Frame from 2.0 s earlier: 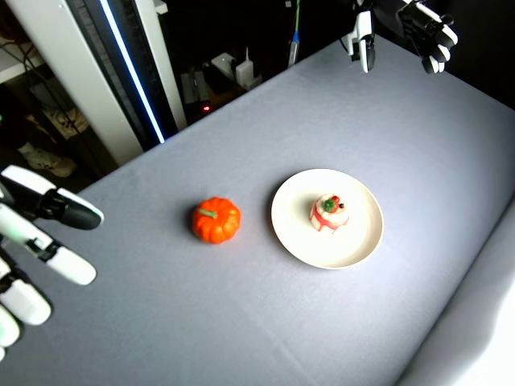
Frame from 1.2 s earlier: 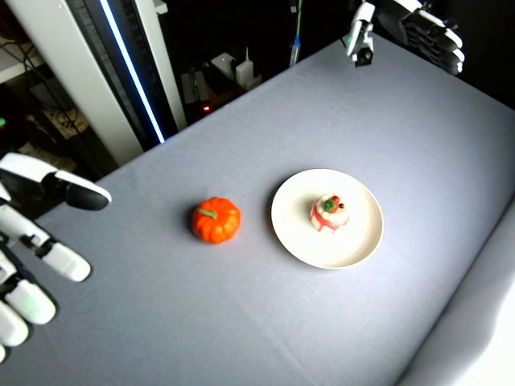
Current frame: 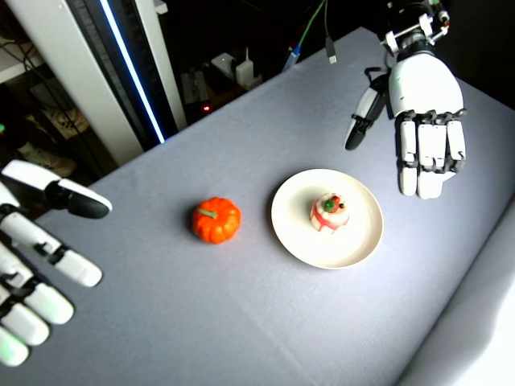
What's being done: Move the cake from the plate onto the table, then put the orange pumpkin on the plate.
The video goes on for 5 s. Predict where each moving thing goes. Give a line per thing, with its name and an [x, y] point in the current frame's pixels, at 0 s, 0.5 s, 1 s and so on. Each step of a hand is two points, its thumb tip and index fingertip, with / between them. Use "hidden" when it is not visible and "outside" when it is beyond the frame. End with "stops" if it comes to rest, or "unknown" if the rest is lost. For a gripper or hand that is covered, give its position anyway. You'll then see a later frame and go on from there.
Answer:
small strawberry cake: [329, 213] [329, 213] [329, 213] [329, 213] [333, 210] [347, 187] [373, 145] [386, 121] [376, 133] [366, 146] [362, 151]
left robot hand: [108, 210]/[97, 279] [111, 210]/[111, 272] [120, 206]/[131, 263] [126, 203]/[142, 259] [128, 202]/[145, 256] [129, 202]/[146, 256] [131, 201]/[149, 256] [132, 199]/[150, 258] [132, 199]/[149, 259] [132, 198]/[149, 259] [134, 199]/[153, 259]
right robot hand: [349, 147]/[408, 193] [313, 168]/[359, 224] [308, 186]/[347, 239] [307, 199]/[334, 247] [313, 205]/[334, 240] [329, 193]/[344, 214] [354, 158]/[370, 172] [365, 135]/[386, 147] [352, 136]/[386, 160] [338, 137]/[386, 173] [348, 119]/[412, 150]

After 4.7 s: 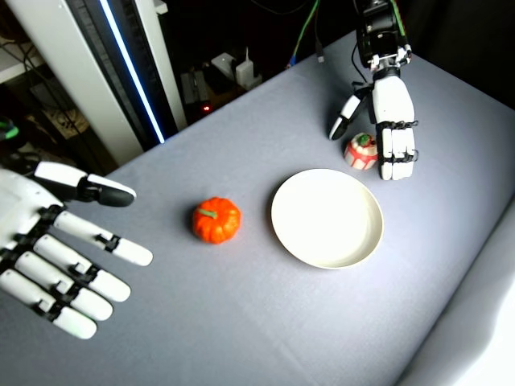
orange pumpkin: [216, 220] [216, 220] [216, 220] [216, 220] [218, 219] [226, 212] [234, 205] [238, 199] [236, 195] stops
left robot hand: [132, 198]/[149, 259] [135, 200]/[156, 259] [142, 203]/[172, 260] [167, 214]/[218, 264] [186, 219]/[244, 258] [192, 218]/[245, 247] [198, 216]/[246, 236] [201, 211]/[249, 223] [201, 199]/[254, 206] [200, 186]/[260, 187] [197, 169]/[266, 159]
right robot hand: [333, 138]/[386, 178] [357, 107]/[430, 132] [376, 79]/[467, 89] [375, 66]/[475, 66] [373, 65]/[470, 68] [369, 70]/[457, 77] [365, 75]/[444, 86] [364, 79]/[436, 92] [365, 81]/[435, 94] [365, 84]/[431, 97] [361, 88]/[417, 104]

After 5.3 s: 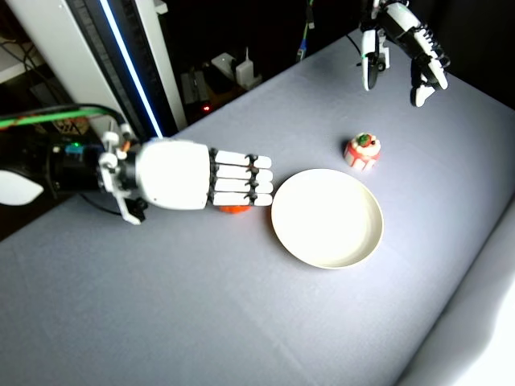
orange pumpkin: [235, 191] [235, 191] [232, 191] [227, 187] [224, 184] hidden hidden hidden hidden hidden hidden
left robot hand: [201, 169]/[270, 163] [204, 171]/[266, 179] [211, 177]/[257, 187] [210, 176]/[251, 183] [216, 173]/[254, 178] [255, 170]/[291, 173] [294, 189]/[326, 195] [309, 184]/[341, 189] [324, 179]/[355, 183] [331, 177]/[361, 180] [327, 177]/[359, 184]
right robot hand: [369, 89]/[418, 105] [364, 87]/[430, 101] [373, 89]/[402, 105] [365, 90]/[410, 106] [357, 90]/[417, 109] [348, 91]/[417, 113] [349, 98]/[417, 119] [345, 104]/[412, 125] [342, 110]/[408, 132] [342, 113]/[410, 134] [343, 113]/[414, 133]

